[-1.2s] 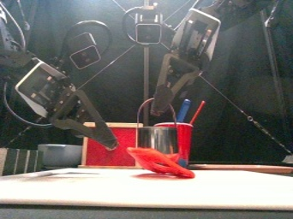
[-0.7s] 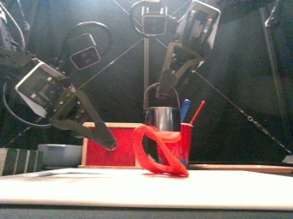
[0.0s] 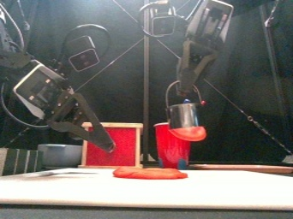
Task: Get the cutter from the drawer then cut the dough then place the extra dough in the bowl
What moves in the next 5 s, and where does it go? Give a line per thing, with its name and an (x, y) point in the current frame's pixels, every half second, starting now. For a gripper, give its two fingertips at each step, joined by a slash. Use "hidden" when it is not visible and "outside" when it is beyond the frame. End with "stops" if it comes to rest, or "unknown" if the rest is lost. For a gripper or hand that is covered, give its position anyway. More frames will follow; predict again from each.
metal dough cutter with handle: (184, 108) (226, 134) (211, 134) (212, 141) (213, 149) (213, 153) stops
red dough ring: (150, 173) (150, 173) (150, 173) (150, 173) (150, 173) (150, 173) (150, 173) (150, 173) (151, 173) (150, 173) (145, 138)
red dough disc: (188, 134) (215, 171) stops
left gripper: (111, 150)/(114, 148) (116, 146)/(119, 143) (122, 145)/(125, 142) (120, 147)/(123, 144) (118, 149)/(121, 146) (119, 149)/(122, 146) (124, 153)/(128, 150) (136, 166)/(140, 162) (144, 171)/(146, 168) (143, 171)/(145, 168) (140, 126)/(142, 123)
right gripper: (182, 93)/(185, 95) (221, 119)/(224, 120) (209, 120)/(212, 122) (208, 127)/(211, 128) (208, 136)/(212, 137) (209, 140)/(210, 144) (209, 123)/(205, 134) (208, 95)/(203, 114) (209, 91)/(203, 112) (210, 91)/(204, 113) (214, 93)/(206, 116)

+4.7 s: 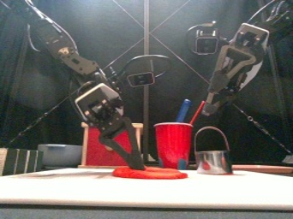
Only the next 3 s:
red dough ring: (150, 173) (140, 107) (87, 91) (58, 128) hidden hidden hidden
left gripper: (141, 171)/(144, 168) (138, 87)/(141, 85) (89, 77)/(92, 75) (64, 113)/(67, 112) (70, 117)/(75, 111) (79, 102)/(82, 91) (85, 79)/(85, 65)
right gripper: (212, 92)/(205, 114) (216, 94)/(207, 117) (216, 95)/(207, 117) (217, 96)/(208, 118) (217, 97)/(208, 119) (192, 75)/(186, 97) (170, 57)/(168, 77)

